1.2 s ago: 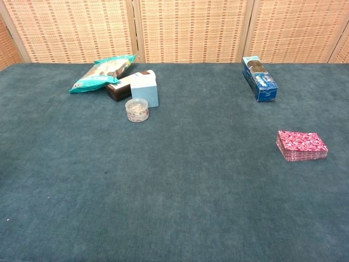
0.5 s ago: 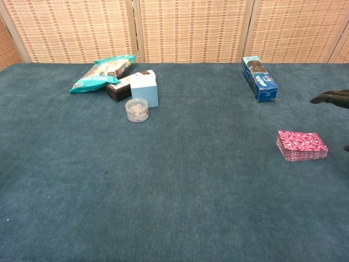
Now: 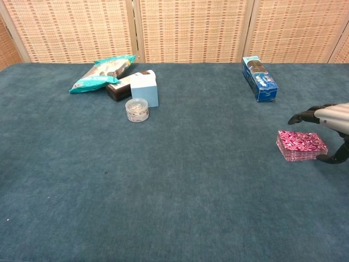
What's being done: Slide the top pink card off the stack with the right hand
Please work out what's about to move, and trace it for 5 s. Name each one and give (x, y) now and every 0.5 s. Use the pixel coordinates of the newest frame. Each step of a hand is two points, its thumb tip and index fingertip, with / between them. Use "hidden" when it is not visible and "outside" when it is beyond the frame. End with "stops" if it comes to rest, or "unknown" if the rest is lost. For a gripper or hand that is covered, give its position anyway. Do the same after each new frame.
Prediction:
pink patterned card packet: (302, 143) (302, 143) (303, 144) (305, 144) (305, 144) (305, 144) (303, 144) (301, 139) (287, 135) (250, 147) (233, 163)
right robot hand: (317, 157)/(288, 123) (312, 157)/(288, 130) (310, 157)/(288, 134) (307, 157)/(288, 137) (306, 156)/(289, 137) (306, 156)/(289, 138) (304, 156)/(287, 136) (303, 151)/(287, 131) (289, 147)/(273, 127) (253, 160)/(235, 139) (243, 174)/(216, 141)

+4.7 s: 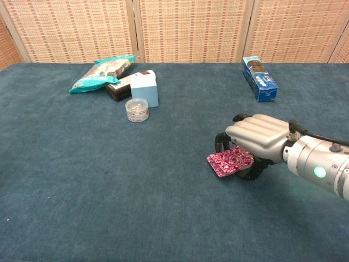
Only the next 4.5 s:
pink patterned card packet: hidden hidden (301, 148) (301, 148) (301, 148) (302, 149) (302, 150) (302, 148) (302, 141) (267, 123)
right robot hand: (236, 174)/(218, 153) (248, 174)/(215, 133) (294, 150)/(262, 110) (313, 159)/(282, 124) (309, 162)/(284, 136) (306, 162)/(285, 141) (305, 162)/(287, 143) (304, 159)/(286, 140) (303, 153)/(285, 133) (268, 134)/(253, 116)

